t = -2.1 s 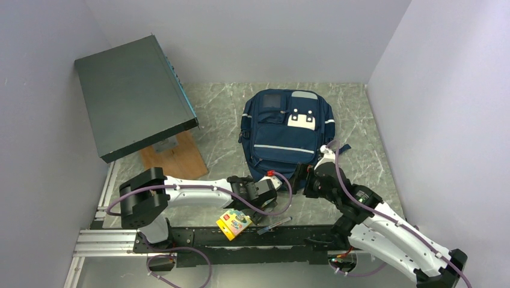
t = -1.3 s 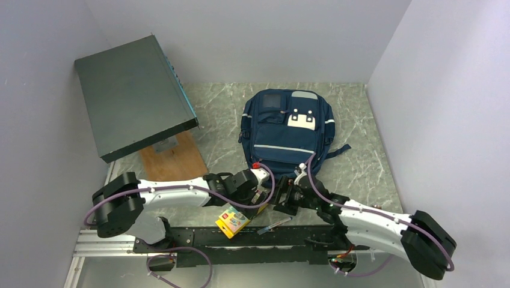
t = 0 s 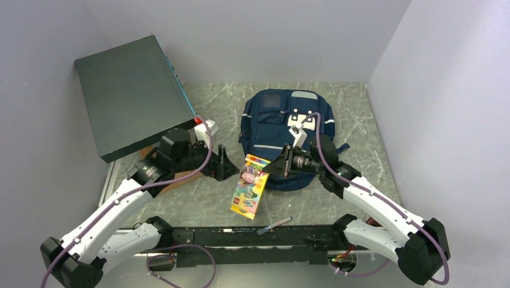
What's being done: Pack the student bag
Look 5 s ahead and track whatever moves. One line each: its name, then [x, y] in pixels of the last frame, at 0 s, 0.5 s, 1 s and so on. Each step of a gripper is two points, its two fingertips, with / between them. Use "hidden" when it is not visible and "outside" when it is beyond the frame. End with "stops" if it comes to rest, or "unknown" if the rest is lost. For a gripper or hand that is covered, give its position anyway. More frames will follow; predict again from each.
yellow colored pencil box: [250, 186] [254, 200] [254, 199] [256, 176] [254, 139] [253, 124] [259, 126] [294, 131] [328, 157] [341, 167] [340, 174]
robot's left gripper: [223, 161]/[239, 170] [242, 177]/[241, 182] [249, 182]/[248, 184] [248, 162]/[248, 163] [241, 126]/[241, 126] [237, 116]/[237, 116] [239, 118]/[239, 117] [234, 147]/[244, 154] [252, 144]/[265, 161] [287, 158]/[294, 180] [290, 150]/[294, 165]
robot's right gripper: [263, 170]/[264, 170] [265, 178]/[265, 178] [264, 176]/[265, 175] [267, 166]/[275, 163] [262, 171]/[262, 170] [262, 143]/[262, 144] [259, 141]/[259, 141] [302, 142]/[303, 143] [328, 170]/[331, 171] [342, 179]/[346, 179] [340, 186]/[343, 187]

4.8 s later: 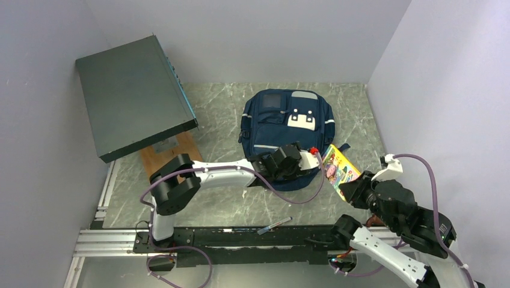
yellow colored pencil box: [342, 173] [337, 177] [312, 177] [296, 166] [288, 158] [285, 158] [282, 158] [281, 157] [277, 158] stops
robot's left gripper: [289, 151]/[295, 166] [291, 155]/[293, 160] [286, 148]/[286, 148] stops
robot's right gripper: [342, 184]/[345, 185] [335, 188]/[338, 189] [313, 187]/[316, 187] [296, 174]/[298, 175] [292, 159]/[295, 163] [295, 156]/[303, 162] [296, 174]/[300, 178] [296, 163]/[297, 163] [300, 150]/[304, 153] [284, 179]/[289, 183] [282, 173]/[285, 176]

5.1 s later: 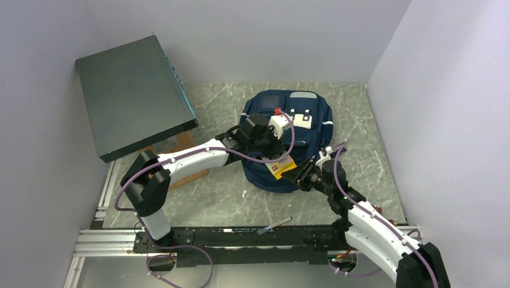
yellow colored pencil box: [277, 158] [278, 152] [283, 145] [283, 142] hidden hidden hidden hidden hidden hidden hidden
pen with blue cap: [274, 225] [274, 225] [274, 225] [274, 225] [274, 225] [274, 225] [274, 225] [274, 225] [273, 222] [269, 198] [267, 182]
robot's left gripper: [283, 150]/[283, 150] [283, 149]/[283, 149] [283, 148]/[283, 148] [286, 150]/[286, 150] [287, 153]/[287, 153] [285, 154]/[289, 158] [278, 168]/[284, 180] [277, 218]/[279, 230] [281, 223]/[282, 228] [276, 215]/[276, 215] [270, 182]/[270, 182]
robot's right gripper: [282, 173]/[285, 176] [287, 164]/[287, 164] [296, 154]/[296, 154] [301, 148]/[301, 148] [306, 150]/[310, 153] [292, 177]/[298, 178] [290, 189]/[304, 191] [313, 169]/[331, 174] [319, 174]/[335, 181] [317, 175]/[335, 183] [279, 178]/[292, 183]

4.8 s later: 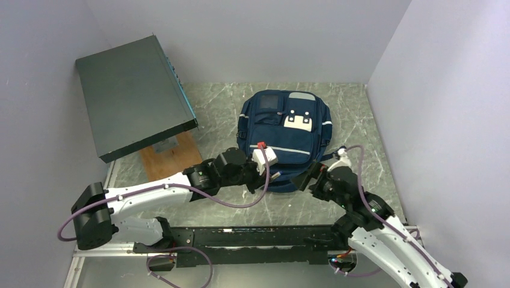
pen with blue cap: [267, 182] hidden hidden hidden hidden hidden [290, 167] [305, 167] [312, 174] [296, 171] [292, 165]
robot's left gripper: [272, 180]/[272, 180] [266, 183]/[266, 183] [266, 183]/[266, 183] [266, 186]/[266, 186] [267, 189]/[267, 189] [264, 179]/[268, 193] [247, 156]/[261, 171] [264, 151]/[279, 169] [272, 148]/[279, 160] [276, 154]/[276, 154] [277, 154]/[277, 154]
robot's right gripper: [292, 179]/[309, 186] [274, 174]/[278, 176] [269, 185]/[272, 187] [267, 187]/[270, 189] [269, 185]/[271, 186] [277, 182]/[277, 183] [300, 171]/[301, 172] [320, 168]/[321, 169] [323, 179]/[324, 180] [303, 175]/[303, 176] [297, 165]/[297, 166]

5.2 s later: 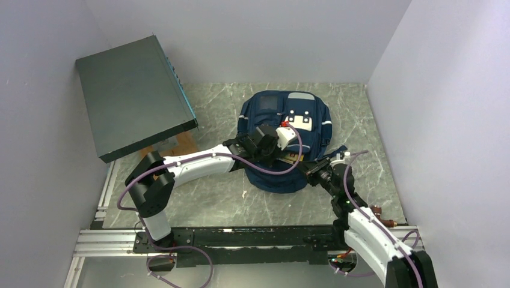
robot's left gripper: [278, 155]/[278, 155] [278, 156]/[278, 156] [279, 157]/[279, 157] [279, 156]/[279, 156] [276, 158]/[281, 165] [251, 142]/[262, 157] [226, 149]/[239, 163] [216, 152]/[230, 166] [220, 160]/[233, 167] [232, 174]/[244, 172] [245, 175]/[255, 167]
robot's right gripper: [295, 163]/[296, 164] [299, 151]/[299, 152] [292, 154]/[294, 157] [296, 152]/[305, 157] [292, 169]/[301, 170] [267, 182]/[277, 184] [253, 163]/[262, 170] [254, 168]/[259, 170] [262, 174]/[262, 174] stops

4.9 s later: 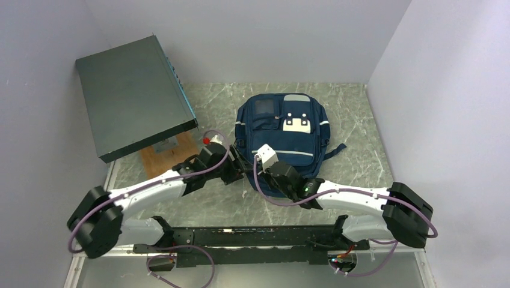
navy blue backpack: [282, 143] [282, 143] [282, 143] [280, 143] [278, 143] [271, 142] [264, 137] stops
robot's left gripper: [243, 175]/[254, 167] [249, 173]/[258, 166] [253, 159]/[260, 153] [258, 160]/[259, 159] [246, 151]/[246, 151] [240, 150]/[240, 150] [240, 149]/[240, 149] [234, 153]/[244, 150] [242, 138]/[249, 144] [198, 114]/[209, 153] [116, 117]/[153, 144]
robot's right gripper: [264, 171]/[264, 171] [266, 171]/[266, 171] [266, 172]/[266, 172] [269, 173]/[269, 172] [287, 169]/[287, 169] [305, 161]/[305, 161] [303, 146]/[304, 146] [317, 134]/[337, 133] [342, 132]/[367, 137] [373, 138]/[400, 143] [394, 147]/[423, 150]

